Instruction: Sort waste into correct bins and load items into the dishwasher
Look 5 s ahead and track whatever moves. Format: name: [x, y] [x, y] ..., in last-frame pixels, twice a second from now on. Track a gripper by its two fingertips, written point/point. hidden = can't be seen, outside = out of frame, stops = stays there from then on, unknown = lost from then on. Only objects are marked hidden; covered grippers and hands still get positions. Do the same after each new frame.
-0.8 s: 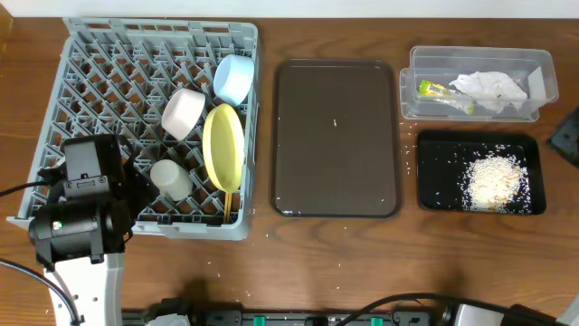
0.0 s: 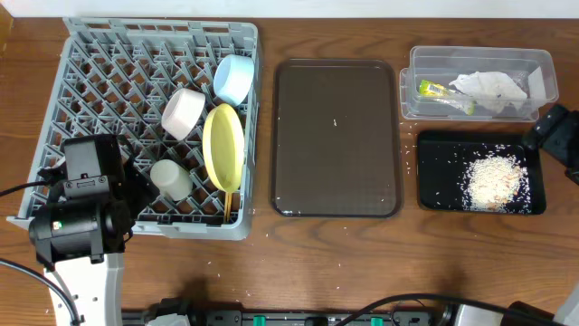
right gripper: [525, 142]/[555, 107] [518, 139]/[546, 103] [511, 147]/[536, 112] [497, 155]/[523, 127] [467, 162]/[507, 151] [442, 170]/[494, 171] [436, 177]/[487, 176] [438, 179]/[487, 182] stops

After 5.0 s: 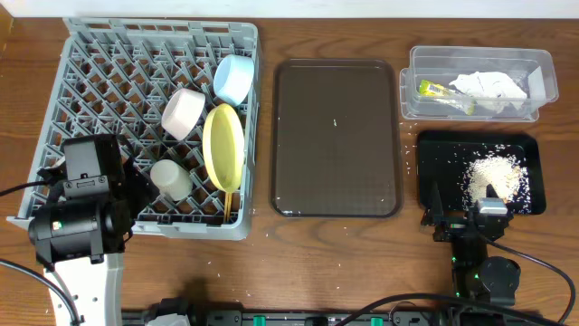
left gripper: [65, 156]/[132, 154] [65, 156]/[132, 154] [72, 170]/[134, 163] [83, 193]/[137, 178] [93, 217]/[140, 192] [101, 220]/[145, 193] [108, 209]/[152, 184] [114, 198]/[158, 176] [138, 190]/[188, 179] [144, 188]/[195, 180] [145, 187]/[195, 180]

